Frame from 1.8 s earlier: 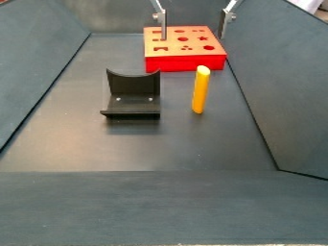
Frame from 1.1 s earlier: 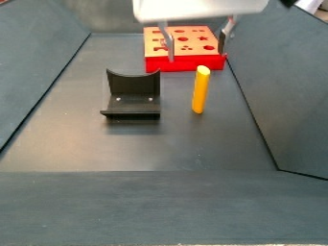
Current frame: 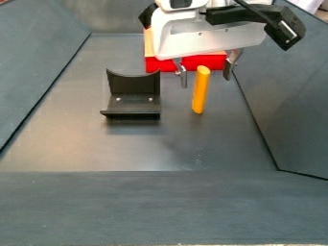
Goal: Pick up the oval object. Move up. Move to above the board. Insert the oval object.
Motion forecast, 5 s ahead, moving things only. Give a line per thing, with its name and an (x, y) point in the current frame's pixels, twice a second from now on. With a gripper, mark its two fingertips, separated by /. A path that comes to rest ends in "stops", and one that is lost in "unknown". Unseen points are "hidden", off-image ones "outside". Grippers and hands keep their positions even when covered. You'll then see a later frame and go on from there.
yellow oval peg: (201, 89) (204, 87) (206, 86) (205, 86) (206, 79) (207, 57) (205, 28) (204, 0) hidden hidden hidden
gripper: (186, 86)/(223, 79) (197, 85)/(219, 82) (199, 81)/(215, 79) (198, 83)/(215, 81) (197, 77)/(213, 75) (199, 55)/(217, 53) (197, 22)/(216, 20) outside outside outside outside

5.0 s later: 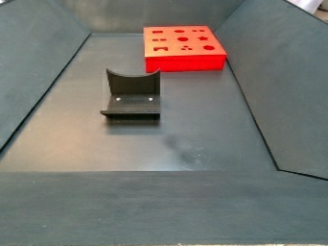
yellow oval peg: hidden hidden hidden hidden (178, 6) (178, 15) (180, 18) (181, 21) (182, 21) (183, 23) (181, 29)
gripper: outside outside outside outside outside (171, 8)/(184, 7) (174, 13)/(186, 11) (175, 13)/(187, 12) (175, 15)/(187, 13) (177, 17)/(189, 16) (177, 25)/(189, 23)

